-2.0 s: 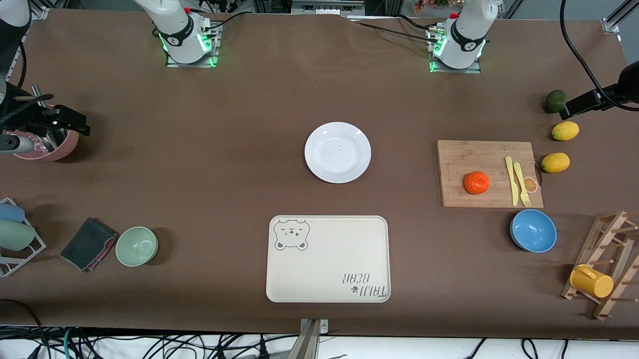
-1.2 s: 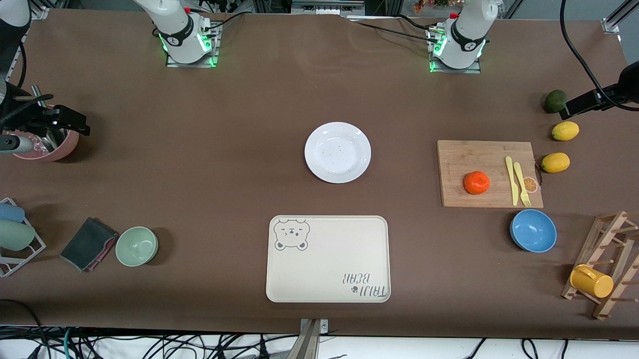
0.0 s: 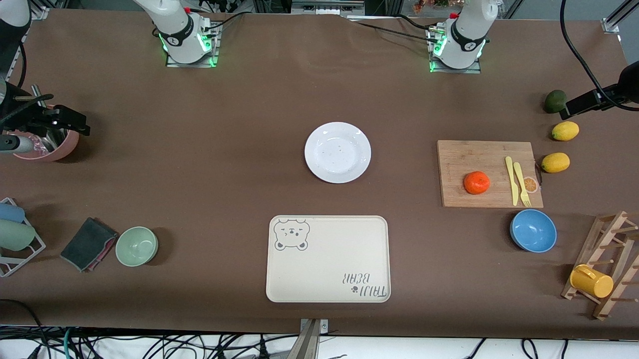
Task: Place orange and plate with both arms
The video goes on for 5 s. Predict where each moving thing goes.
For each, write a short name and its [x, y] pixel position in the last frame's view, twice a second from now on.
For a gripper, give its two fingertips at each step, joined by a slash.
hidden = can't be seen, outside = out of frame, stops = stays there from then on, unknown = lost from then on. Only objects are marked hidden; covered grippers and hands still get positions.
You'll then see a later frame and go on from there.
robot's left gripper: [562, 115]/[598, 107] [562, 115]/[598, 107] [562, 115]/[598, 107] [562, 115]/[598, 107] [562, 115]/[598, 107] [562, 115]/[598, 107] [562, 115]/[598, 107] [562, 115]/[598, 107] [558, 116]/[594, 109] [551, 120]/[587, 112] [530, 133]/[565, 128]

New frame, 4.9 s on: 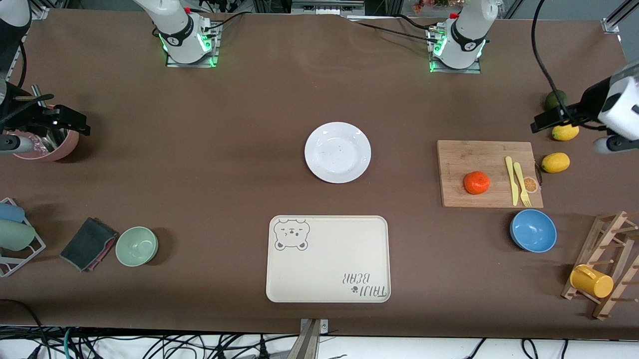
orange: [477, 182] [477, 182] [477, 182] [477, 182] [477, 182] [477, 183] [443, 175] [396, 163] [352, 152] [337, 149] [337, 150]
robot's left gripper: [533, 128]/[569, 123] [503, 152]/[534, 147] [475, 159]/[502, 154] [466, 176]/[492, 173] [465, 183]/[490, 180] [465, 185]/[486, 183] [459, 186]/[481, 185] [389, 161]/[410, 163] [336, 148]/[357, 150] [332, 152]/[352, 153] [328, 148]/[350, 150]

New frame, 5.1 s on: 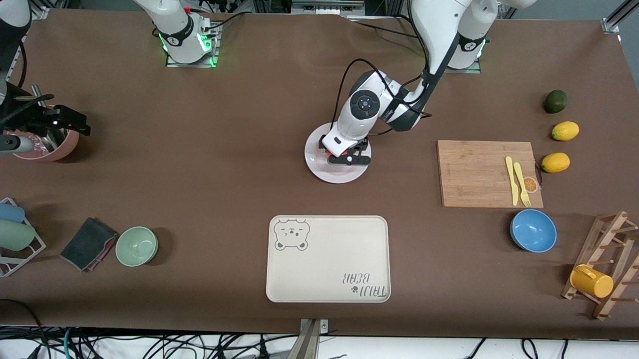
orange: [337, 150] [337, 150] [337, 150] [337, 150] [337, 150] [337, 150] [337, 150] [337, 150] [337, 150] [340, 157] [344, 167]
robot's left gripper: [327, 149]/[351, 150] [364, 169]/[391, 165] [452, 168]/[479, 158] [518, 129]/[554, 123] [531, 116]/[569, 110] [540, 118]/[580, 112] [540, 129]/[580, 123] [534, 128]/[574, 122] stops
robot's right gripper: [48, 133]/[87, 132] [49, 133]/[88, 132] [93, 144]/[127, 140] [192, 169]/[216, 164] [254, 164]/[273, 161] [277, 154]/[293, 151] [291, 158]/[306, 155] [299, 162]/[315, 159] [305, 162]/[316, 160] [312, 163]/[313, 162] [314, 167]/[315, 166]

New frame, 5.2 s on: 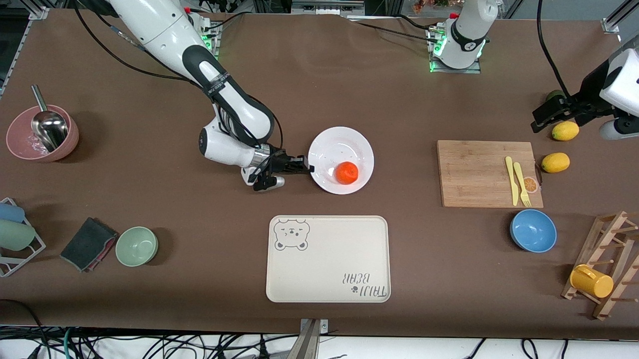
orange: [346, 173] [345, 185] [344, 198] [337, 233] [331, 262] stops
white plate: [340, 161] [340, 173] [340, 185] [334, 220] [329, 248] stops
robot's right gripper: [313, 170]/[314, 169] [310, 179]/[311, 179] [310, 192]/[310, 192] [306, 226]/[306, 226] [295, 250]/[295, 250] [298, 250]/[299, 250] [294, 252]/[299, 252] [283, 258]/[296, 257] [261, 252]/[275, 246] [209, 217]/[228, 210] [153, 188]/[181, 179]

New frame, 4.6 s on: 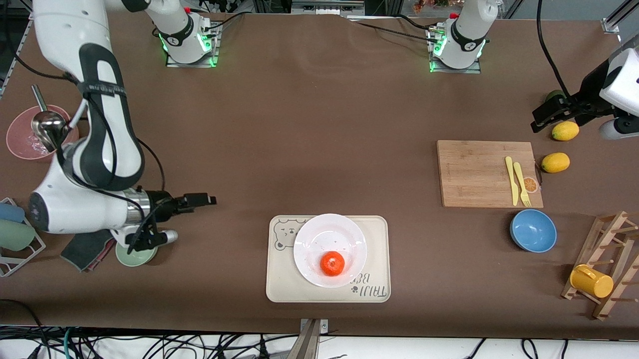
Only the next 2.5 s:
robot's right gripper: [193, 208]/[214, 200] [139, 183]/[169, 174] [97, 145]/[133, 141] [75, 121]/[112, 117] [56, 119]/[94, 119] [58, 119]/[97, 118]

